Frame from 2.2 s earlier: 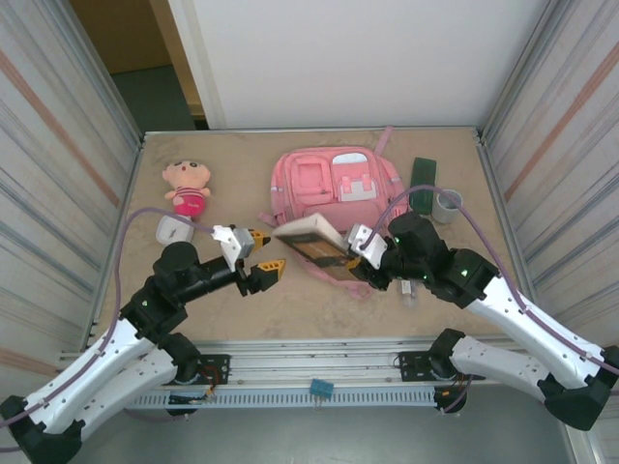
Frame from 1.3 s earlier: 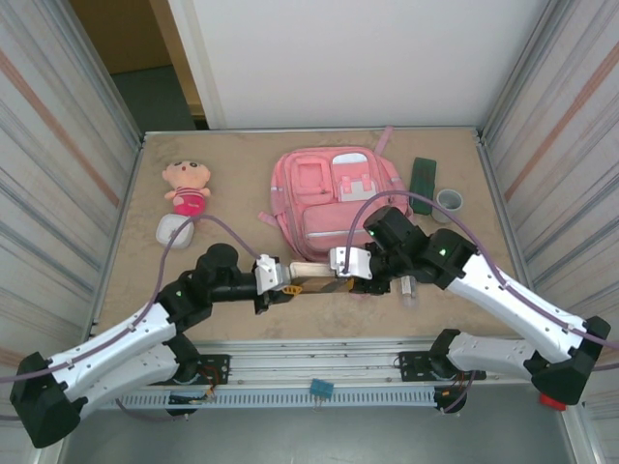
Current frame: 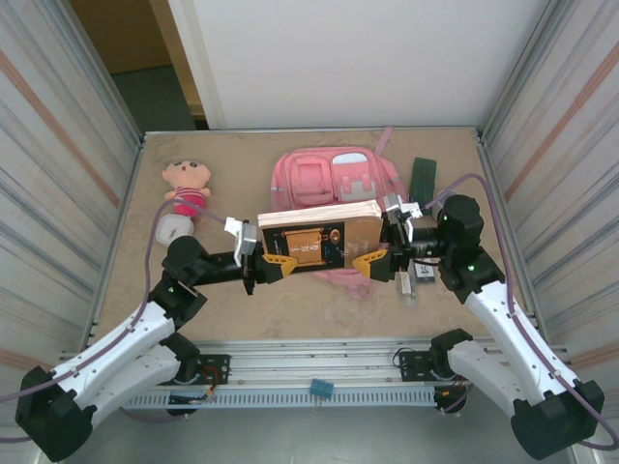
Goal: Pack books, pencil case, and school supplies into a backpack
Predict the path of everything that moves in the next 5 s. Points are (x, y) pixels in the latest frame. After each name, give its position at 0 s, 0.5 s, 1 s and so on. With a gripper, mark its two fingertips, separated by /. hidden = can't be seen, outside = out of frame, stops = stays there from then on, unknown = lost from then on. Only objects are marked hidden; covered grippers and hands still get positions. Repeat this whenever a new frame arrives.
black and brown book: (320, 238) (323, 239) (368, 221) (403, 206) (401, 209) (399, 211) (399, 210) (424, 219) (402, 242) (360, 247) (338, 237)
pink backpack: (338, 215) (338, 215) (338, 215) (338, 215) (338, 215) (338, 215) (332, 218) (317, 223) stops
robot's left gripper: (296, 254)/(296, 259) (297, 249)/(298, 257) (300, 233)/(316, 256) (317, 227)/(323, 256) (323, 228)/(318, 257) (325, 227)/(317, 253) (319, 249)/(319, 250) (302, 241)/(303, 242) (298, 218)/(299, 218) (296, 207)/(297, 208) (295, 202)/(296, 203)
robot's right gripper: (354, 261)/(351, 233) (351, 250)/(350, 245) (394, 205)/(396, 205) (411, 217)/(414, 218) (408, 219)/(412, 221) (408, 219)/(412, 221) (407, 218)/(411, 220) (435, 222)/(438, 224) (410, 257)/(412, 260) (359, 261)/(361, 264) (334, 233)/(336, 236)

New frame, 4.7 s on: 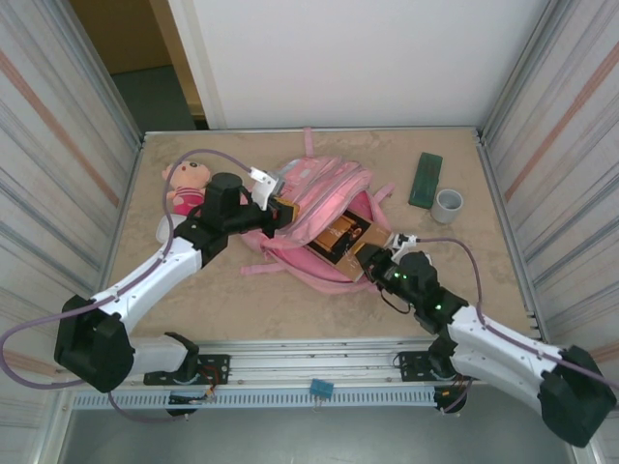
black and brown book: (346, 242) (333, 234) (320, 226) (309, 219) (309, 219) hidden hidden hidden hidden hidden hidden
robot's left gripper: (296, 206)/(297, 206) (295, 200)/(295, 200) (295, 200)/(296, 200) (293, 199)/(294, 199) (294, 216)/(294, 217) (314, 268)/(315, 269) (288, 224)/(303, 241) (256, 240)/(275, 247) (255, 247)/(273, 250) (251, 246)/(269, 249) (258, 257)/(271, 259)
robot's right gripper: (353, 249)/(354, 252) (325, 220)/(326, 223) (311, 215)/(313, 221) (325, 218)/(333, 237) (359, 224)/(371, 237) (373, 230)/(392, 236) (324, 266)/(346, 243) (317, 303)/(317, 270) (314, 283)/(313, 276) (318, 251)/(318, 250) (319, 244)/(319, 243)

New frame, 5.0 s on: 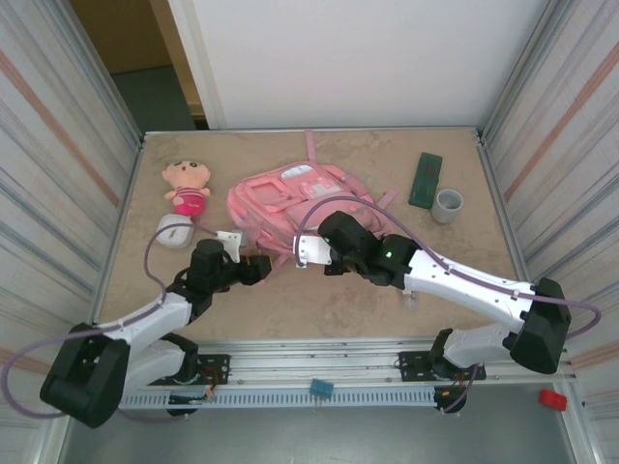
pink backpack: (309, 214) (306, 211) (310, 210) (315, 221) (318, 225) (316, 218) (319, 225) stops
robot's left gripper: (258, 257)/(271, 259) (276, 254)/(277, 255) (307, 267)/(310, 275) (273, 241)/(290, 275) (284, 246)/(290, 270) (289, 254)/(289, 254) (291, 254)/(292, 254) (290, 254)/(290, 254) (291, 255)/(291, 255) (293, 232)/(301, 257) (309, 247)/(310, 249)
robot's right gripper: (319, 244)/(319, 243) (317, 238)/(318, 236) (315, 235)/(315, 233) (336, 255)/(336, 254) (344, 260)/(344, 258) (351, 241)/(353, 235) (346, 236)/(363, 218) (360, 258)/(383, 266) (347, 251)/(354, 259) (345, 237)/(346, 238) (341, 235)/(350, 241)

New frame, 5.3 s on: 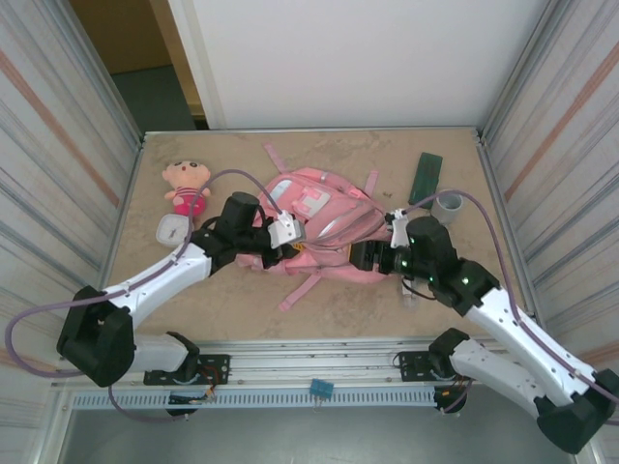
pink backpack: (315, 226) (315, 227) (311, 225) (306, 222) (306, 221) (307, 222) (309, 223) (313, 222) (312, 221) (301, 220) (290, 229)
robot's left gripper: (303, 244)/(304, 246) (304, 245)/(304, 247) (295, 239)/(301, 262) (297, 246)/(301, 266) (291, 238)/(294, 246) (296, 252)/(296, 253) (299, 255)/(300, 256) (301, 256)/(301, 256) (300, 251)/(300, 251) (285, 245)/(286, 246) (309, 257)/(312, 277)
robot's right gripper: (348, 250)/(367, 250) (320, 263)/(330, 258) (316, 238)/(317, 238) (314, 233)/(316, 233) (310, 235)/(312, 235) (325, 236)/(336, 239) (329, 277)/(341, 272) (308, 263)/(323, 261) (326, 256)/(326, 256) (348, 258)/(349, 258) (316, 281)/(316, 281)

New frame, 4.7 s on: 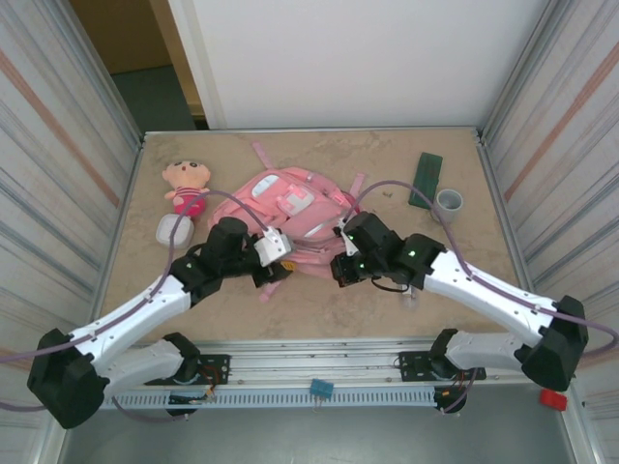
pink backpack: (293, 222) (288, 233) (284, 235) (281, 239) (278, 244) (278, 246) (273, 248) (274, 253) (273, 255) (274, 255) (279, 251)
robot's left gripper: (288, 248)/(294, 264) (312, 269)/(312, 274) (297, 272)/(297, 274) (304, 260)/(310, 283) (294, 287)/(294, 288) (289, 275)/(294, 294) (302, 284)/(310, 299) (297, 301)/(297, 302) (293, 307)/(293, 309) (292, 304)/(292, 315) (290, 272)/(301, 311)
robot's right gripper: (332, 271)/(332, 271) (318, 279)/(319, 279) (337, 267)/(337, 267) (320, 283)/(321, 283) (335, 271)/(336, 271) (340, 269)/(340, 269) (331, 280)/(331, 280) (329, 277)/(339, 276) (320, 264)/(335, 271) (313, 267)/(313, 268) (318, 246)/(318, 247)

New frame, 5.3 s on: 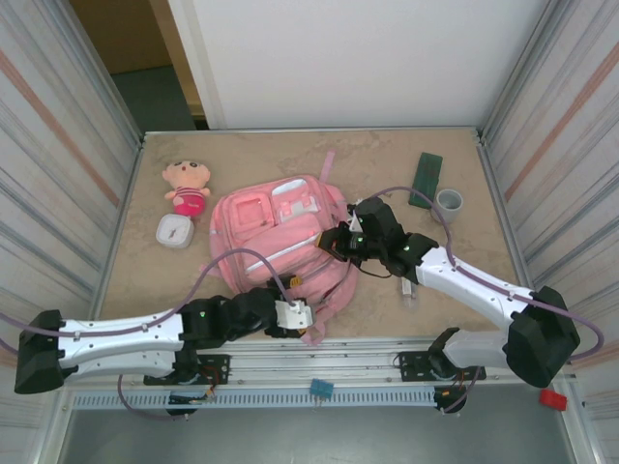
robot's left gripper: (300, 283)/(306, 315) (300, 280)/(307, 307) (297, 286)/(297, 286) (289, 292)/(290, 292) (291, 297)/(291, 297) (292, 286)/(297, 304) (295, 291)/(296, 302) (292, 295)/(292, 295) (293, 295)/(293, 296) (291, 291)/(291, 292) (290, 290)/(290, 291)
robot's right gripper: (317, 243)/(317, 243) (314, 230)/(315, 231) (315, 229)/(319, 232) (337, 244)/(351, 251) (312, 293)/(329, 298) (309, 282)/(310, 282) (314, 277)/(315, 277) (313, 295)/(325, 290) (305, 299)/(315, 293) (314, 289)/(315, 288) (355, 264)/(355, 264)

